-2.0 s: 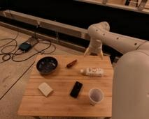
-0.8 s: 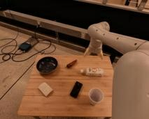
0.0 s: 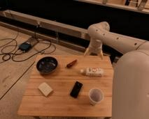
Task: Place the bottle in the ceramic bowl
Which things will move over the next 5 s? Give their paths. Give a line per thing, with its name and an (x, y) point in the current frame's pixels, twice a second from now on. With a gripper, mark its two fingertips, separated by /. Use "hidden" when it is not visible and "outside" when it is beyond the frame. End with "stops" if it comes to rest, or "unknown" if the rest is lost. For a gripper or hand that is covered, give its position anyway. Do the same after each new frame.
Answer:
white plastic bottle: (93, 72) (93, 72) (93, 72) (93, 72) (93, 72) (92, 72) (92, 71) (90, 70) stops
robot's right gripper: (100, 61)/(85, 59) (99, 64)/(84, 61) (98, 68)/(83, 65) (96, 73)/(82, 68) (96, 75)/(83, 70) (96, 76)/(83, 70) (96, 76)/(83, 71) (98, 77)/(84, 75) (96, 77)/(82, 73) (96, 76)/(83, 70) (93, 75)/(86, 72)

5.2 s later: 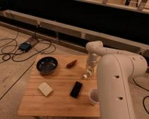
white plastic bottle: (90, 70) (89, 68) (81, 64) (72, 60) (63, 58) (57, 59) (53, 62) (51, 63) (50, 64) (50, 65) (49, 65)
robot's right gripper: (92, 75)/(88, 73) (89, 71)/(88, 71) (83, 66)/(82, 66) (72, 63)/(71, 63) (62, 59)/(61, 59) (57, 61)/(56, 61) (54, 63)/(53, 64) (51, 65)/(51, 66) (53, 66)/(48, 68) (56, 63)/(44, 70) (56, 63)/(44, 70)

